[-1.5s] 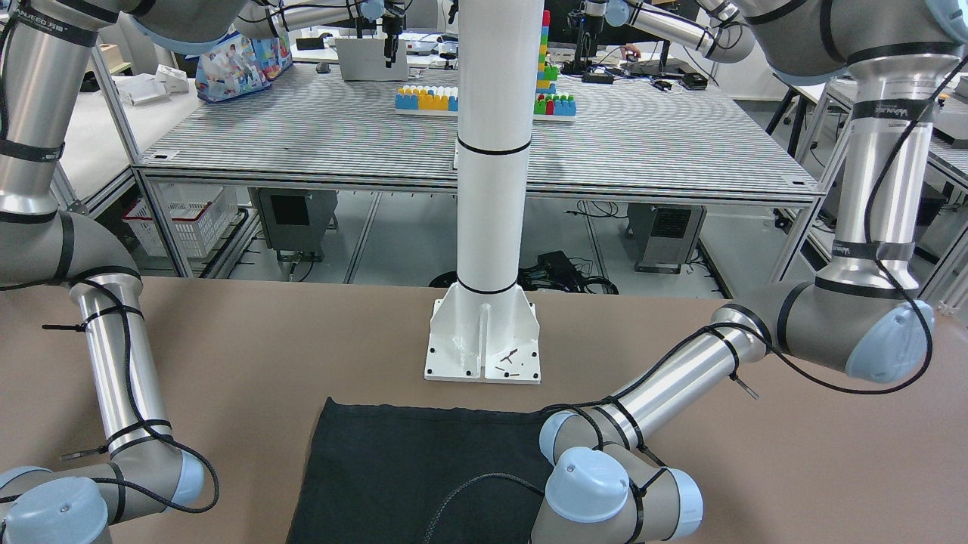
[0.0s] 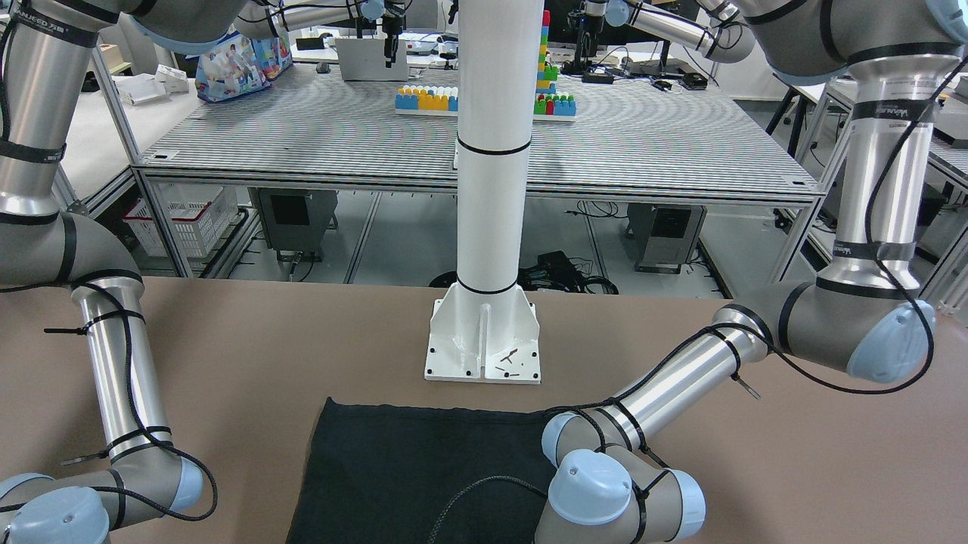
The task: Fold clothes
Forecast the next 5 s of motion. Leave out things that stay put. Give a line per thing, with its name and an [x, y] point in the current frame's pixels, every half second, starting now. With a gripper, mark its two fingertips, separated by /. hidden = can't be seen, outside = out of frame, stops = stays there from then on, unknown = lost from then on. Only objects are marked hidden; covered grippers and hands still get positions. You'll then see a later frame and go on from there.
left gripper: outside outside outside outside outside outside outside [370, 513]/[426, 512] [360, 448]/[407, 444] [356, 427]/[400, 424] [353, 406]/[392, 404]
right gripper: outside outside outside outside outside outside outside outside [592, 473]/[635, 485] [594, 448]/[633, 457] [595, 423]/[631, 429]

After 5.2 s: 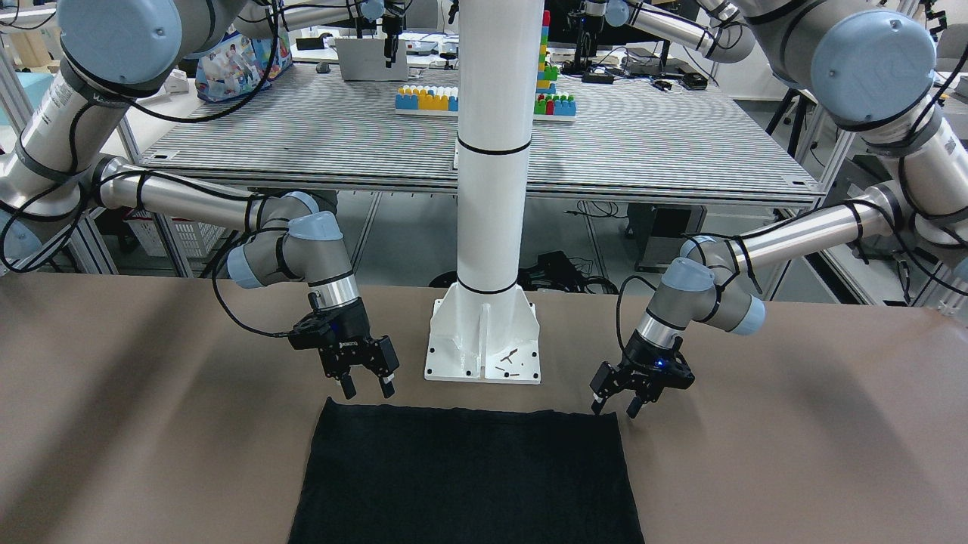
left gripper: [351, 396]/[389, 394] [351, 396]/[389, 394] [351, 396]/[389, 394] [338, 398]/[374, 397] [316, 402]/[350, 400] [295, 405]/[327, 403] [308, 406]/[332, 403] [317, 406]/[334, 403] [323, 404]/[333, 402] stops
right gripper: [596, 411]/[631, 416] [604, 414]/[614, 416] [606, 414]/[613, 416] [605, 414]/[611, 416] [604, 414]/[610, 416] [602, 414]/[608, 416] [601, 414]/[607, 416] [600, 414]/[606, 416] [598, 414]/[604, 416] [601, 415]/[607, 416] [606, 416]/[612, 417]

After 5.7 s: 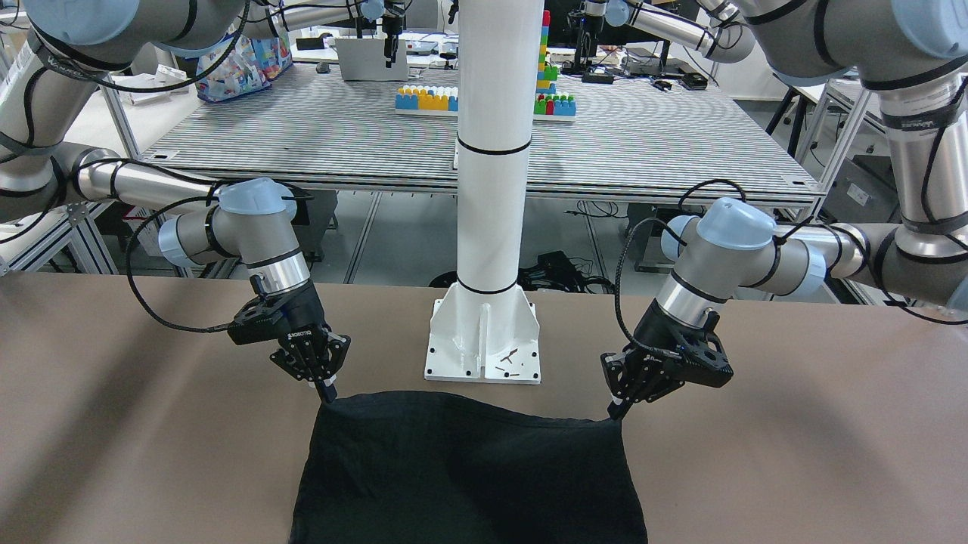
black T-shirt: [466, 490] [471, 459] [475, 434] [472, 455] [469, 474] [465, 489] [460, 504] [457, 514] stops
left gripper: [325, 400]/[333, 399] [346, 331]/[353, 329] [364, 271]/[370, 270] [355, 313]/[361, 311] [342, 359]/[348, 358] [311, 429]/[319, 428] [281, 498]/[289, 497] [258, 542]/[276, 542] [251, 542]/[296, 542] [248, 542]/[310, 542] [252, 542]/[315, 542]
right gripper: [613, 417]/[619, 419] [612, 351]/[618, 353] [612, 297]/[618, 299] [619, 353]/[626, 355] [625, 399]/[632, 400] outside outside outside outside [638, 535]/[685, 536] [622, 513]/[659, 517]

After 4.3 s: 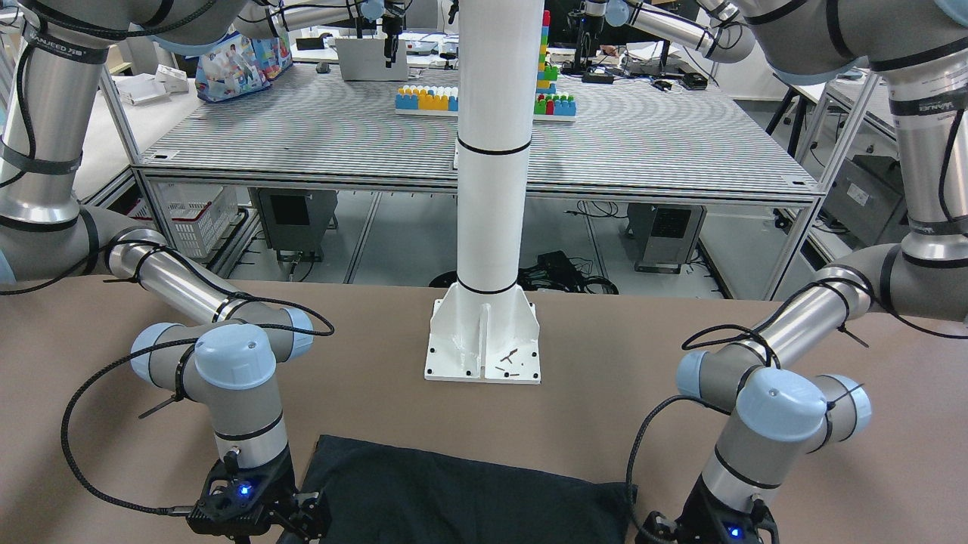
black T-shirt: [457, 514] [457, 514] [457, 514] [457, 514] [457, 514] [459, 516] [462, 522] [466, 529] stops
left gripper: [247, 542]/[307, 542] [250, 542]/[313, 542] [254, 542]/[319, 542] [257, 542]/[324, 542] [257, 542]/[324, 542] [257, 542]/[324, 542] [260, 542]/[326, 542] [264, 542]/[329, 542] [274, 542]/[338, 542] [321, 542]/[383, 542] [368, 542]/[429, 542]
right gripper: [644, 542]/[696, 542] [628, 522]/[670, 525] [613, 501]/[645, 506] [601, 481]/[623, 489] [615, 478]/[623, 481] [657, 529]/[665, 531] outside outside outside outside outside

